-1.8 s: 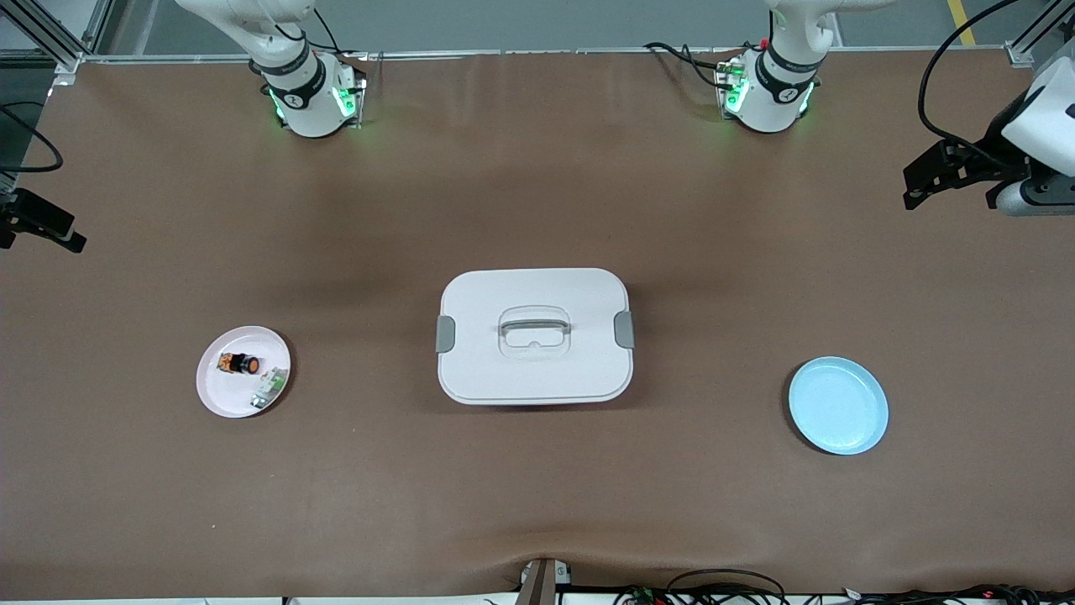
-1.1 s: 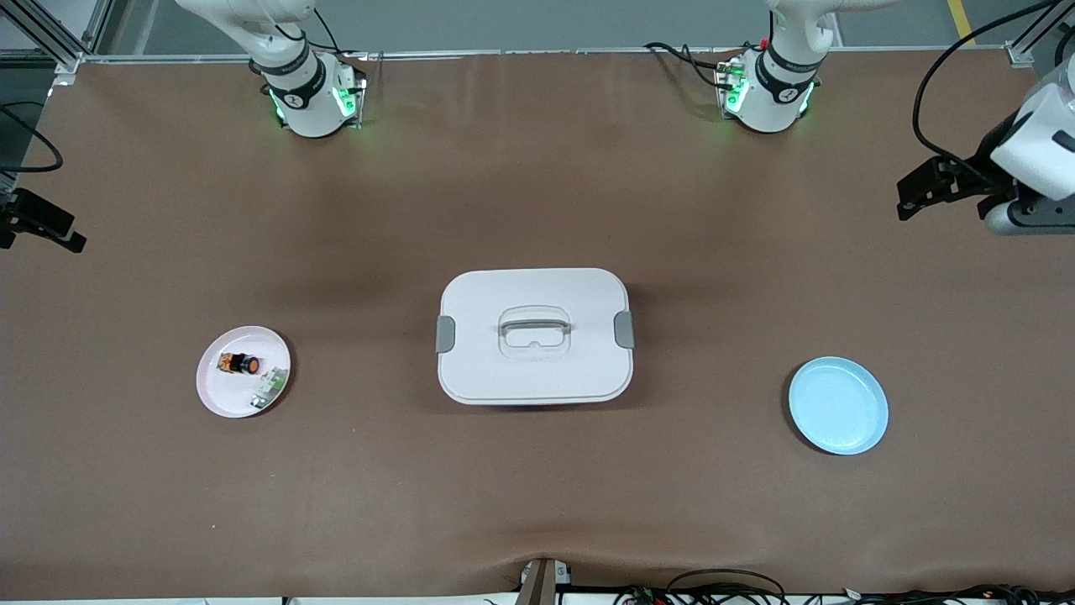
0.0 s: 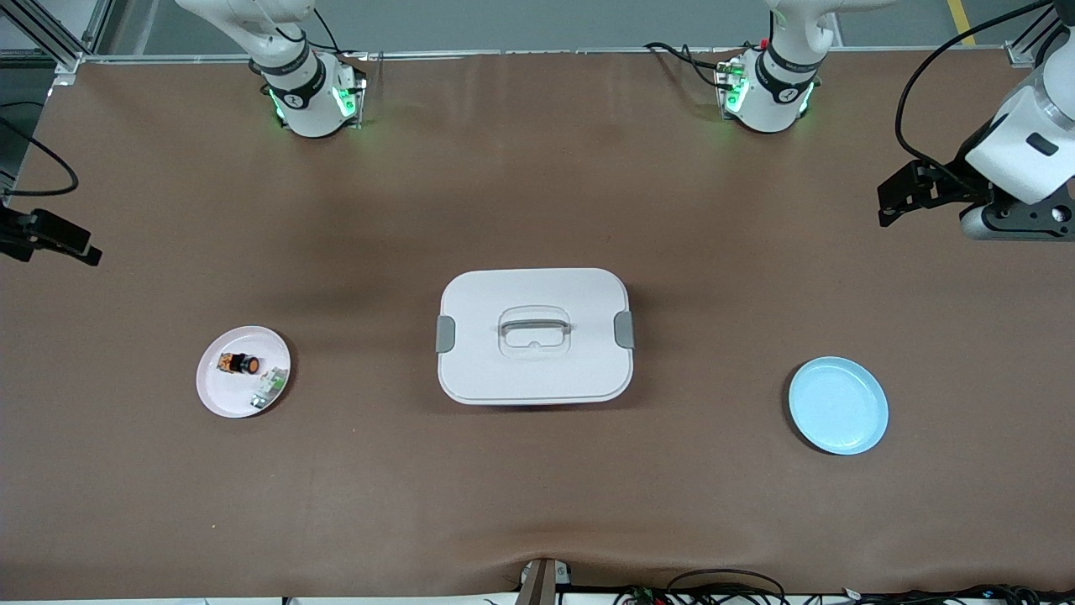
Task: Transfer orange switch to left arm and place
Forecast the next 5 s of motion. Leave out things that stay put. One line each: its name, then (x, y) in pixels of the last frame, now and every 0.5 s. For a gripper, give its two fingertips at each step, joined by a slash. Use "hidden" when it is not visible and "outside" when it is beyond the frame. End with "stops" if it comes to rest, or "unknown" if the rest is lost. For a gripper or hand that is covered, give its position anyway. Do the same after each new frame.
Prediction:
orange and black switch: (239, 363) (239, 363) (239, 363) (239, 363) (239, 363) (239, 363) (239, 363) (239, 363) (239, 356) (249, 332) (289, 302)
robot's left gripper: (884, 220)/(959, 222) (886, 218)/(961, 221) (890, 217)/(966, 219) (891, 217)/(966, 219) (892, 217)/(967, 219) (904, 220)/(979, 220) (904, 220)/(979, 220) (905, 220)/(980, 220) (914, 221)/(989, 220) stops
robot's right gripper: (33, 256)/(96, 260) (86, 290)/(142, 294) (148, 341)/(197, 344) (179, 348)/(223, 352) (198, 356)/(239, 361) (211, 357)/(250, 364) (216, 357)/(255, 364) (224, 359)/(253, 364) (225, 356)/(253, 361) (229, 322)/(256, 328) (282, 292)/(303, 305)

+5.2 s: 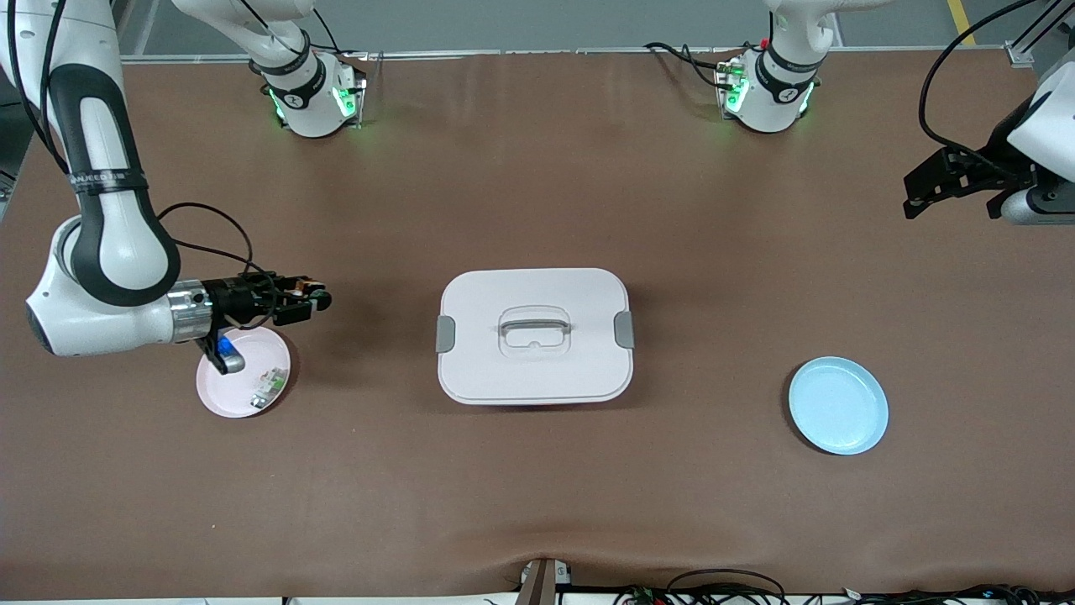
orange and black switch: (312, 291) (365, 277) (438, 259) (510, 234) (534, 234) (550, 237) stops
robot's left gripper: (910, 212)/(986, 212) (888, 209)/(964, 212) (827, 217)/(897, 220) (736, 222)/(801, 231) (698, 206)/(758, 221) (632, 230)/(690, 249) (579, 247)/(632, 264) (562, 232)/(609, 248) (556, 240)/(601, 255) (542, 242)/(583, 255) (541, 249)/(565, 256)
robot's right gripper: (308, 281)/(327, 297) (367, 265)/(382, 292) (441, 240)/(455, 276) (521, 224)/(529, 267) (553, 225)/(560, 267) (563, 229)/(570, 271) stops

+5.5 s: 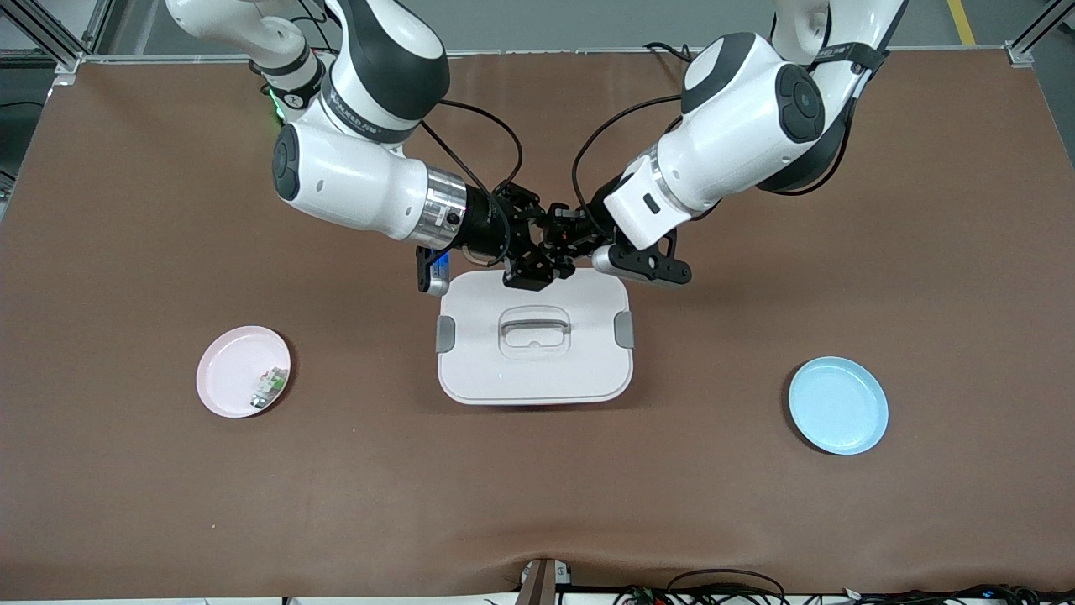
orange and black switch: (556, 240) (563, 252) (590, 276) (663, 313) (766, 348) (841, 369) (852, 390) (852, 399) (847, 402) (848, 408) (846, 411)
robot's left gripper: (543, 250)/(562, 255) (547, 254)/(566, 258) (571, 266)/(590, 270) (643, 304)/(663, 305) (763, 343)/(782, 346) (831, 361)/(851, 368) (843, 381)/(860, 393) (851, 390)/(863, 406) (849, 399)/(856, 417) stops
robot's right gripper: (562, 230)/(570, 271) (558, 222)/(567, 277) (536, 220)/(548, 275) (447, 198)/(474, 239) (318, 209)/(356, 228) (201, 219)/(246, 224) (108, 206)/(163, 212) (89, 216)/(147, 223) (65, 219)/(128, 225) (41, 227)/(114, 230) (45, 218)/(118, 219)

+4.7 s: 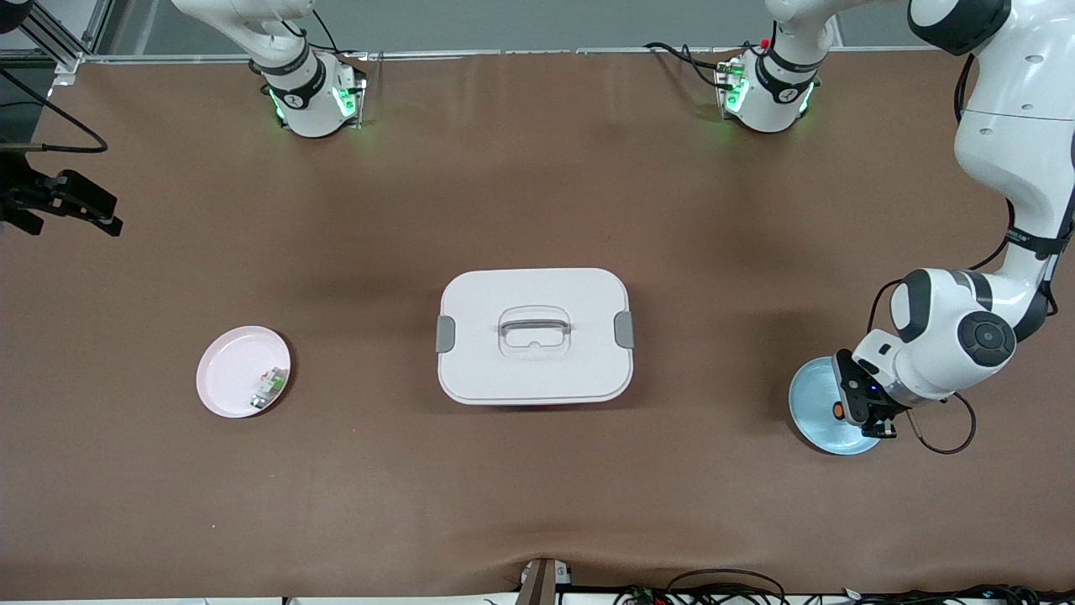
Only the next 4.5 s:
robot's left gripper: (850, 405)/(854, 422) (851, 397)/(860, 431) (857, 386)/(884, 431) (867, 376)/(914, 412) (894, 370)/(956, 381) (911, 353)/(973, 340) (952, 290)/(1023, 277) (955, 238)/(1027, 227) (948, 233)/(1021, 222) (911, 233)/(981, 228)
robot's right gripper: (44, 228)/(116, 230) (52, 215)/(124, 215) (76, 203)/(146, 200) (57, 135)/(132, 130) (8, 92)/(91, 85) (20, 188)/(97, 182) (27, 248)/(97, 251) (45, 253)/(114, 257) (34, 250)/(102, 256) (29, 250)/(95, 257)

